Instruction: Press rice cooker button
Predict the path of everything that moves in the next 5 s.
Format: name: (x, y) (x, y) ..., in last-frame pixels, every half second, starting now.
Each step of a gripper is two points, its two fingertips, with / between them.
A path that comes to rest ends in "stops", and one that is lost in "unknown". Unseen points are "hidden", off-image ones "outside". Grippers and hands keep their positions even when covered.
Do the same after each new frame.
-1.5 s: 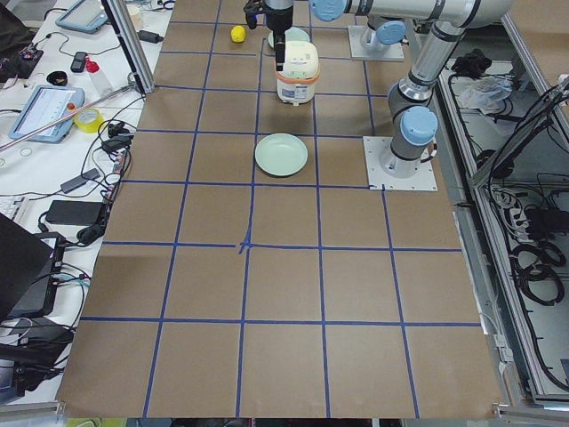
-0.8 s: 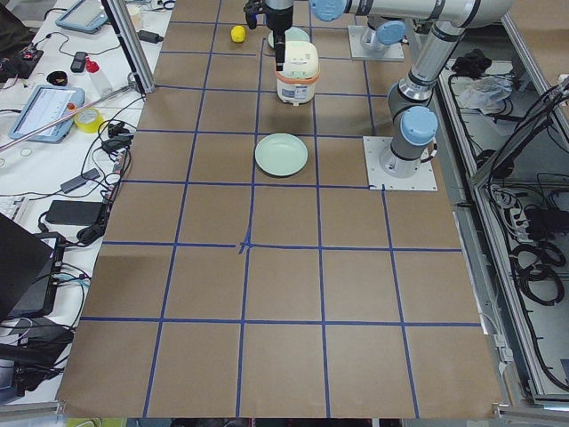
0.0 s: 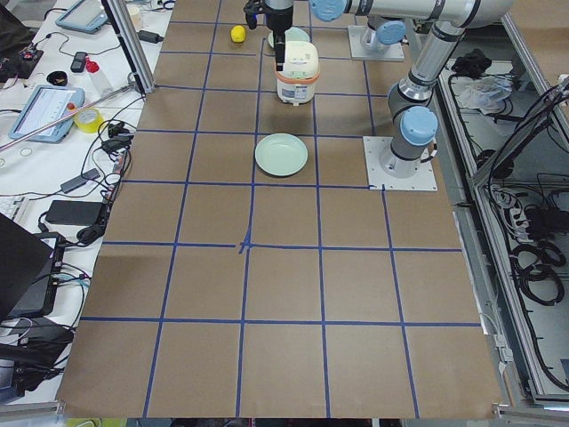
right gripper: outside outside (288, 9)/(288, 8) (291, 16)/(291, 15) (296, 29)/(296, 28) (297, 35)/(297, 34) (297, 41)/(297, 40) (298, 45)/(298, 44) (298, 45)/(298, 44) (297, 38)/(297, 37) (295, 27)/(295, 26)

